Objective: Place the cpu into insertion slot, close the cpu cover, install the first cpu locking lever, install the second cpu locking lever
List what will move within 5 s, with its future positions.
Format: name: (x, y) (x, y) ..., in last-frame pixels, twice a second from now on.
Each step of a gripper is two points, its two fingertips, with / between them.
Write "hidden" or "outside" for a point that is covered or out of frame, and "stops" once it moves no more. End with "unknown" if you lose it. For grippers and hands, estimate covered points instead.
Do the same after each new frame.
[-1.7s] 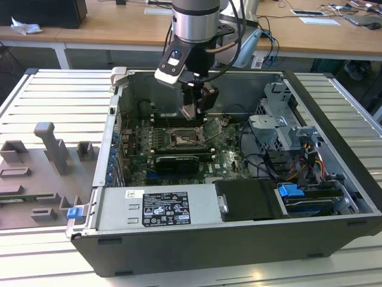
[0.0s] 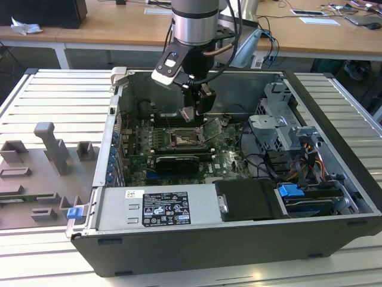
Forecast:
square silver CPU: (190, 113) (190, 115) (190, 118) (189, 120) (189, 123) (188, 126) (187, 129) (186, 131) (186, 133) stops
gripper: (198, 122)/(190, 110) (197, 124)/(190, 112) (196, 128)/(191, 115) (195, 132)/(192, 119) (192, 134)/(189, 121) (192, 136)/(189, 123) (190, 138)/(188, 126) (189, 140)/(187, 127) (188, 142)/(186, 129) stops

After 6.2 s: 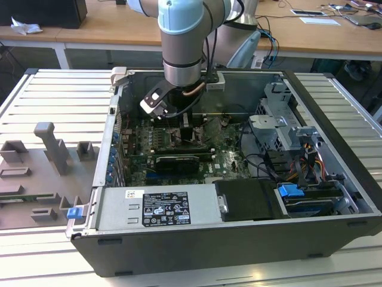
gripper: (186, 145)/(185, 132) (186, 145)/(185, 133) (187, 145)/(186, 133) (187, 145)/(186, 133) (187, 146)/(185, 131) (187, 146)/(185, 130) (187, 145)/(186, 129) (187, 144)/(186, 129) (186, 142)/(186, 132) (186, 138)/(186, 135) (186, 136)/(186, 136)

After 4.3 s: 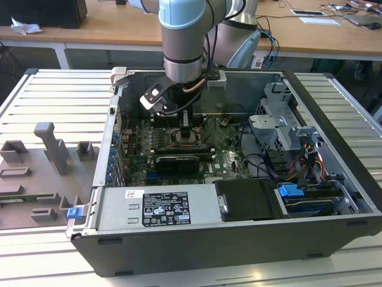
gripper: (186, 139)/(186, 135) (186, 136)/(186, 136) (186, 136)/(186, 136) (186, 136)/(186, 136) (186, 135)/(186, 135) (187, 134)/(187, 134) (189, 134)/(189, 134) (190, 130)/(190, 130) (193, 129)/(193, 129) (193, 125)/(193, 125) (196, 125)/(196, 124)

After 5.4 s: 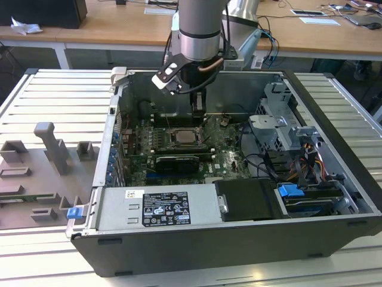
gripper: (197, 124)/(197, 124) (198, 123)/(198, 123) (203, 122)/(203, 121) (207, 121)/(207, 121) (210, 119)/(210, 119) (214, 119)/(214, 119) (218, 119)/(218, 119) (222, 120)/(222, 120) (222, 123)/(222, 123) (220, 123)/(220, 123) (217, 123)/(217, 123)

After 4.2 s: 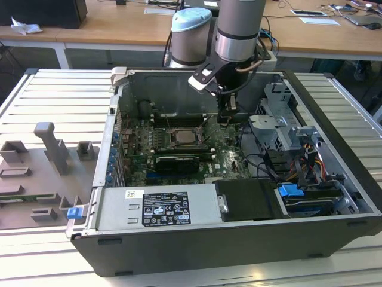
metal CPU socket cover: (208, 128) (206, 127) (203, 127) (201, 126) (199, 126) (191, 132) (186, 137) stops
gripper: (222, 123)/(222, 123) (219, 123)/(219, 123) (216, 123)/(216, 123) (212, 123)/(212, 123) (207, 123)/(207, 123) (201, 124)/(201, 124) (199, 126)/(199, 125) (195, 128)/(195, 128) (188, 130)/(188, 130) stops

